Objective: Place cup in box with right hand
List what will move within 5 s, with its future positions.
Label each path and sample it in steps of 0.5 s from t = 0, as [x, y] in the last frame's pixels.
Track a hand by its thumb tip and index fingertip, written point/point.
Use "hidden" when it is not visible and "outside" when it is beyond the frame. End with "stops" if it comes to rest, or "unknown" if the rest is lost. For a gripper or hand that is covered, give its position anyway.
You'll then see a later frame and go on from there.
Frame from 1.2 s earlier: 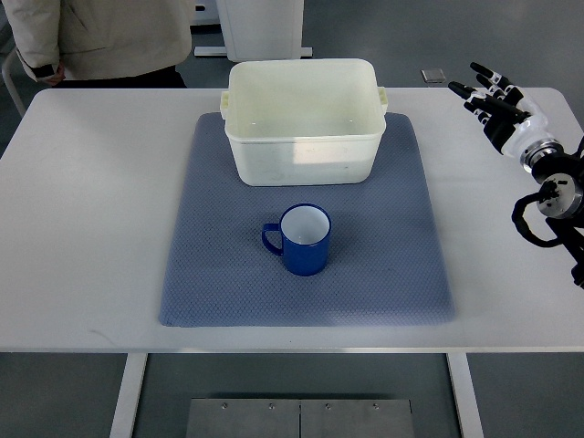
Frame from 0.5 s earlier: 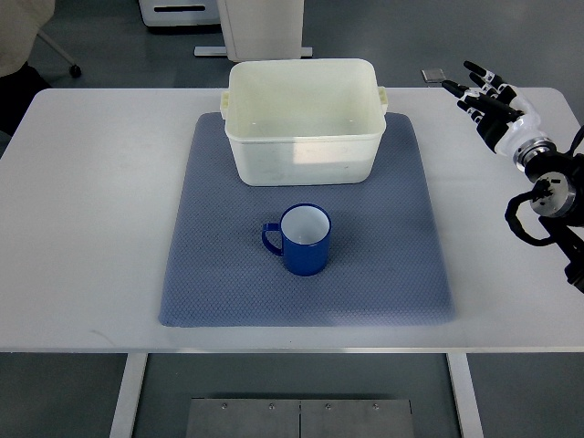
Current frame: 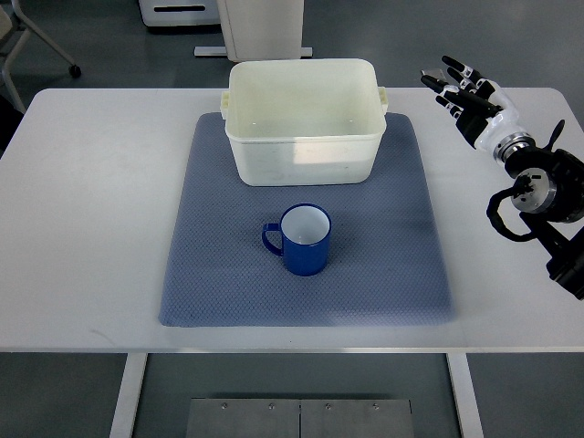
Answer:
right robot hand: [422, 78]/[443, 58] [423, 75]/[445, 54] [425, 70]/[446, 49] [402, 81]/[415, 52] [364, 102]/[362, 61] [327, 123]/[310, 69] [309, 165]/[283, 104] [303, 222]/[272, 157] [304, 233]/[278, 170] [306, 245]/[282, 187] [306, 256]/[284, 202]

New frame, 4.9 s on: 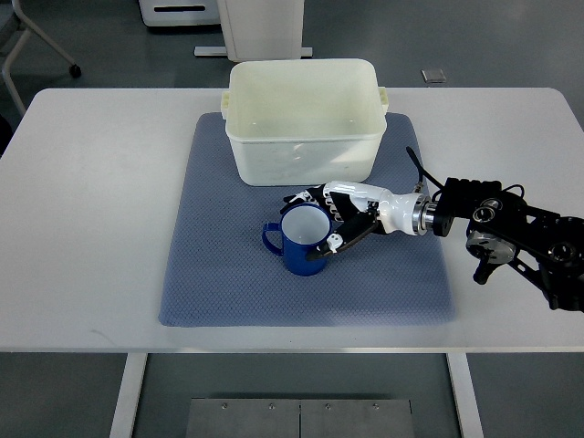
blue mug: [303, 239] [303, 236] [312, 192] [351, 74] [356, 48] [345, 63] [342, 80] [338, 88] [338, 104] [338, 121] [338, 127]
right robot hand: [307, 256]/[284, 200] [303, 253]/[288, 207] [309, 203]/[304, 159] [346, 82]/[348, 32] [345, 51]/[356, 11] [329, 63]/[347, 30] [324, 79]/[344, 48] [321, 87]/[341, 56] [336, 70]/[354, 36] [355, 47]/[371, 11] [393, 26]/[412, 0]

